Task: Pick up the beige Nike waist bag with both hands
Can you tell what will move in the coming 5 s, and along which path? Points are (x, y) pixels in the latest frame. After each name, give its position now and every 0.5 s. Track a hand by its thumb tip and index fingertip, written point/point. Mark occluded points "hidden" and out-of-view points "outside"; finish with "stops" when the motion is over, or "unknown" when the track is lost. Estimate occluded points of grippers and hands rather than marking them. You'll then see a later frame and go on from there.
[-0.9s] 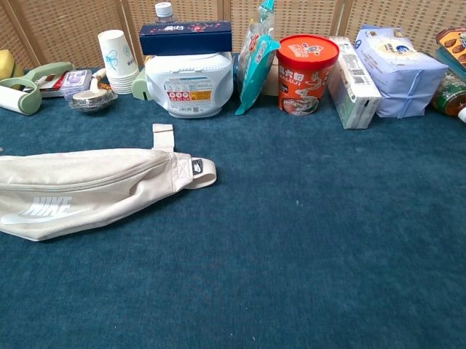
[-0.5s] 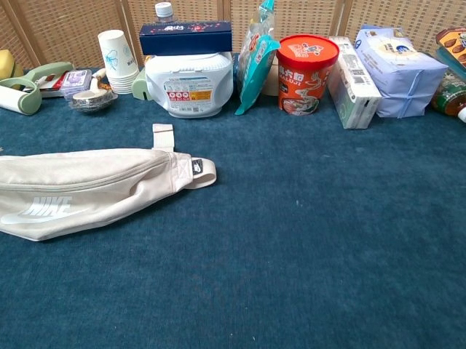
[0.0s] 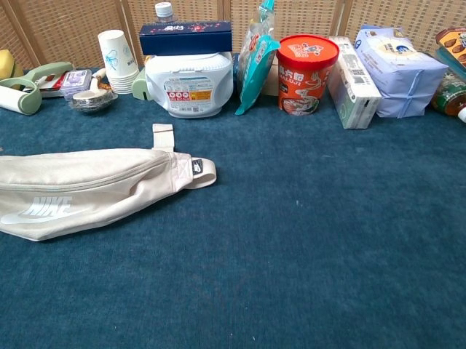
beige Nike waist bag: (67, 190) (67, 190) (67, 189) (70, 172) (94, 143) (121, 110) (174, 77) (250, 64) (283, 62) (305, 78) (302, 88)
left robot hand: outside (0, 225)/(42, 136) (0, 209)/(22, 163) (5, 185)/(17, 140) (33, 129)/(61, 89) (83, 72)/(120, 36) outside outside outside outside outside
right robot hand: outside outside outside outside outside (465, 196)/(441, 93) (465, 208)/(421, 101) (415, 210)/(377, 99) (358, 201)/(339, 101) (317, 195)/(324, 126) (321, 183)/(336, 133)

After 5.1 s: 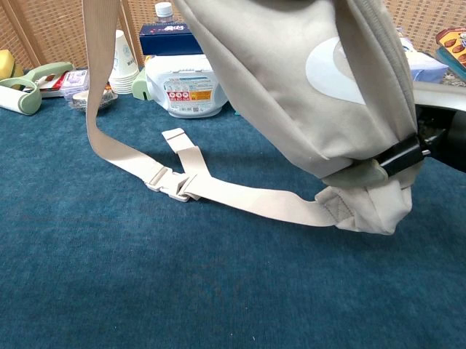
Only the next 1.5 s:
beige Nike waist bag: (300, 89) (299, 98) (306, 95) (314, 90)
right robot hand: (323, 180)/(339, 132) (344, 174)/(357, 127) (366, 163)/(375, 115) (380, 151)/(389, 103)

